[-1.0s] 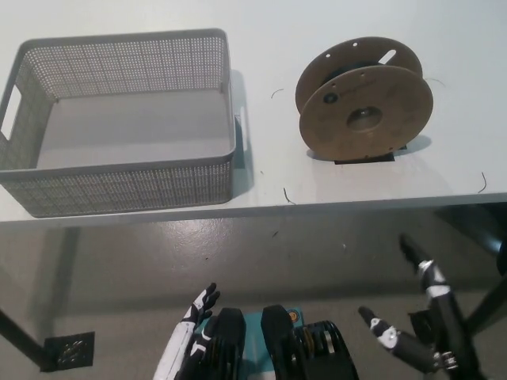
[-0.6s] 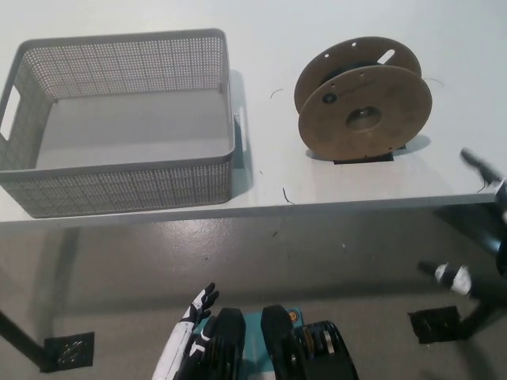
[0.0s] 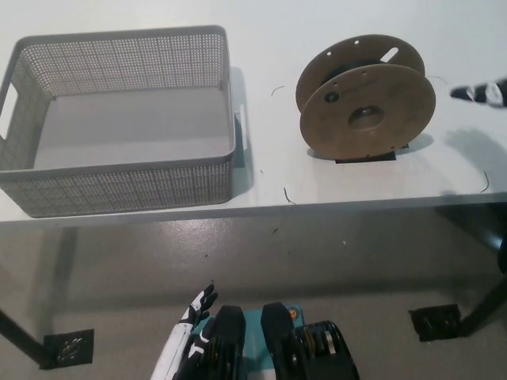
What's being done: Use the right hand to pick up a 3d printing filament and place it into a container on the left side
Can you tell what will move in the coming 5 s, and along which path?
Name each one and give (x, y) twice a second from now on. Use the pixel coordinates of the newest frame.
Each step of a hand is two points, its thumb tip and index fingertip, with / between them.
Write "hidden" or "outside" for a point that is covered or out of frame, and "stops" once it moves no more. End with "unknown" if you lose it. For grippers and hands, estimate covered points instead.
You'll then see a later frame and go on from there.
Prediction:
brown cardboard filament spool: (366, 98) (366, 98) (368, 97) (368, 97) (368, 97) (366, 97) (358, 94) (352, 87) (369, 88) (367, 110) (359, 78)
left robot hand: (212, 320)/(212, 285) (212, 321)/(212, 286) (210, 321)/(208, 286) (208, 321)/(206, 284) (206, 321)/(204, 284) (205, 318)/(204, 281) (205, 312)/(204, 274) (205, 309)/(204, 270) stops
right robot hand: (452, 93)/(505, 4) (421, 48)/(448, 0) (372, 51)/(372, 0) (364, 58)/(356, 0) (368, 71)/(348, 10) (371, 98)/(347, 41) (354, 93)/(339, 37) (336, 73)/(345, 17) (369, 59)/(398, 28) (392, 82)/(402, 108) (399, 66)/(358, 103)

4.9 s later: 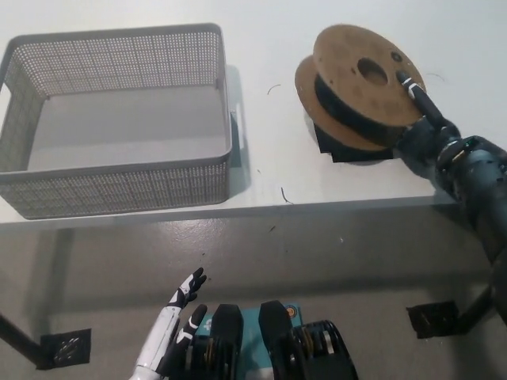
brown cardboard filament spool: (360, 89) (342, 38) (271, 1) (198, 20) (149, 93) (112, 136) stops
left robot hand: (203, 306)/(201, 268) (203, 306)/(201, 268) (203, 306)/(202, 268) (204, 304)/(204, 265) (207, 298)/(207, 259) (210, 292)/(210, 253) (208, 292)/(209, 253) (209, 293)/(210, 255) (209, 294)/(209, 256) (210, 296)/(211, 260) (215, 295)/(216, 258)
right robot hand: (398, 74)/(360, 111) (385, 34)/(340, 66) (309, 0)/(288, 14) (226, 5)/(226, 7) (165, 29)/(186, 4) (123, 47)/(157, 2) outside outside (333, 65)/(371, 0) (318, 138)/(356, 9) (333, 280)/(380, 129)

